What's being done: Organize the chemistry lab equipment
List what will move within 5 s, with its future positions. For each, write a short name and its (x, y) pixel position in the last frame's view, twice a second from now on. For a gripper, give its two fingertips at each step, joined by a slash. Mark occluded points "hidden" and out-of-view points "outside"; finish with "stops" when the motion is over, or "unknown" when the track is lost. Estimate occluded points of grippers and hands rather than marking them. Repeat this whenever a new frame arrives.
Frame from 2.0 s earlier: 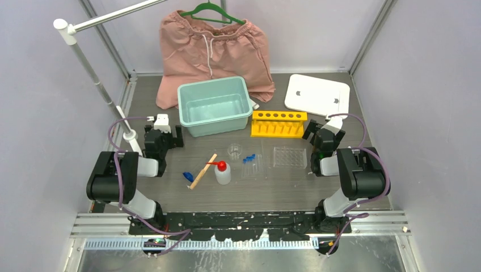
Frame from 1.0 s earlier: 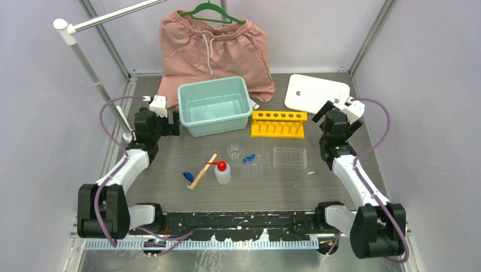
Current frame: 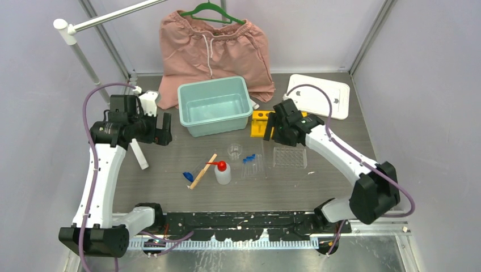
long clear glass test tube: (262, 156) (262, 156) (261, 158) (260, 160) (256, 154) (215, 131) (197, 125) (197, 125) (196, 125) (195, 126) (193, 130)
robot's left gripper: (148, 134)/(171, 138) (149, 135)/(172, 138) (149, 134)/(172, 139) (148, 133)/(171, 138) (149, 127)/(172, 135) (169, 129)/(187, 133) (187, 134)/(199, 136) (195, 135)/(201, 136) (197, 137)/(201, 137) (199, 138)/(201, 138) (196, 142)/(198, 144)
robot's right gripper: (266, 139)/(282, 142) (261, 149)/(269, 151) (259, 149)/(265, 150) (259, 150)/(263, 150) (257, 139)/(261, 139) (210, 111)/(216, 111) (193, 107)/(198, 107) (195, 111)/(199, 111) (195, 109)/(200, 110) (191, 112)/(203, 114) (188, 115)/(203, 116)

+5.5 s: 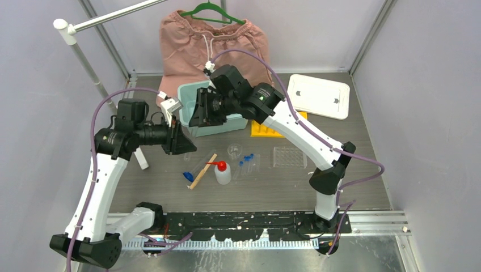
long clear glass test tube: (191, 134) (209, 126) (270, 107) (279, 103) (278, 108) (279, 111) (279, 112) (278, 115) stops
robot's left gripper: (194, 145)/(196, 147) (189, 141)/(201, 151) (181, 131)/(198, 138) (175, 131)/(194, 138) (174, 131)/(193, 138) (173, 131)/(191, 138) (172, 133)/(191, 140) (172, 134)/(191, 140) (171, 132)/(190, 139) (167, 131)/(187, 138) (161, 129)/(183, 138)
robot's right gripper: (190, 124)/(198, 125) (201, 118)/(206, 118) (272, 94)/(277, 94) (283, 87)/(288, 87) (277, 94)/(282, 94) (279, 95)/(284, 96) (279, 98)/(284, 98) (278, 102)/(283, 102) (276, 107)/(281, 107) (275, 110)/(280, 110) (271, 111)/(281, 111)

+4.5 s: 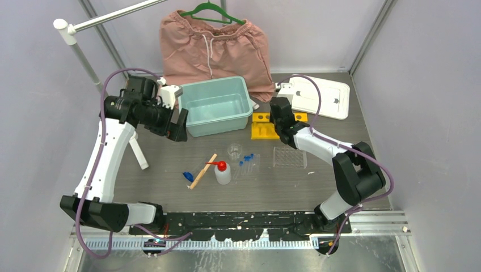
clear glass test tube: (259, 165) (259, 165) (259, 165) (259, 165) (259, 165) (259, 164) (259, 163) (247, 151) (210, 132) (193, 128) (192, 128)
robot's left gripper: (167, 131)/(187, 138) (161, 129)/(183, 138) (159, 125)/(180, 134) (159, 126)/(181, 134) (159, 127)/(180, 135) (158, 127)/(180, 136) (159, 129)/(180, 137) (167, 136)/(186, 145) (181, 135)/(197, 139) (189, 134)/(198, 135) (192, 135)/(196, 136)
robot's right gripper: (275, 110)/(280, 110) (271, 111)/(281, 111) (271, 96)/(284, 98) (252, 146)/(259, 146) (255, 158)/(260, 158) (258, 159)/(262, 159) (259, 159)/(261, 160) (254, 137)/(257, 138) (208, 127)/(211, 128) (194, 126)/(197, 127) (192, 125)/(194, 126)

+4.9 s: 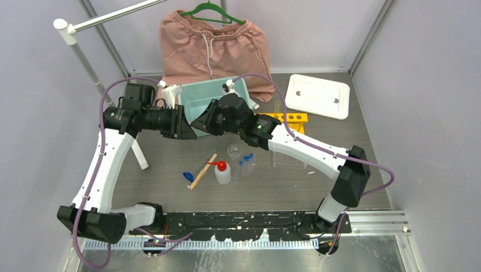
robot's left gripper: (192, 135)/(196, 136) (194, 137)/(196, 138) (195, 140)/(196, 140) (193, 142)/(195, 143) (187, 139)/(200, 149) (181, 139)/(198, 145) (174, 139)/(193, 143) stops
robot's right gripper: (192, 125)/(194, 126) (192, 126)/(195, 127) (189, 126)/(201, 129) (188, 131)/(194, 133) (196, 131)/(199, 132) (254, 127)/(258, 126) (262, 123)/(265, 122) stops

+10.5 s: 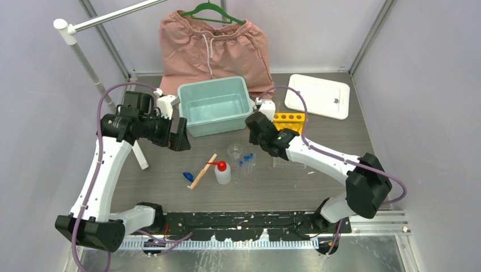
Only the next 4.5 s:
clear glass test tube: (255, 165) (255, 165) (255, 165) (254, 164) (249, 159) (237, 147) (206, 139) (192, 135) stops
robot's left gripper: (171, 140)/(190, 146) (170, 139)/(190, 146) (170, 138)/(189, 145) (170, 138)/(189, 145) (170, 138)/(189, 145) (173, 139)/(191, 147) (182, 139)/(196, 143) (186, 138)/(196, 140) (190, 138)/(194, 140) (190, 139)/(192, 140)
robot's right gripper: (253, 133)/(258, 134) (256, 156)/(258, 156) (255, 156)/(257, 156) (253, 157)/(257, 158) (255, 159)/(257, 159) (244, 136)/(247, 137) (199, 124)/(202, 124) (188, 125)/(191, 125) (185, 125)/(188, 125) (182, 125)/(194, 126)

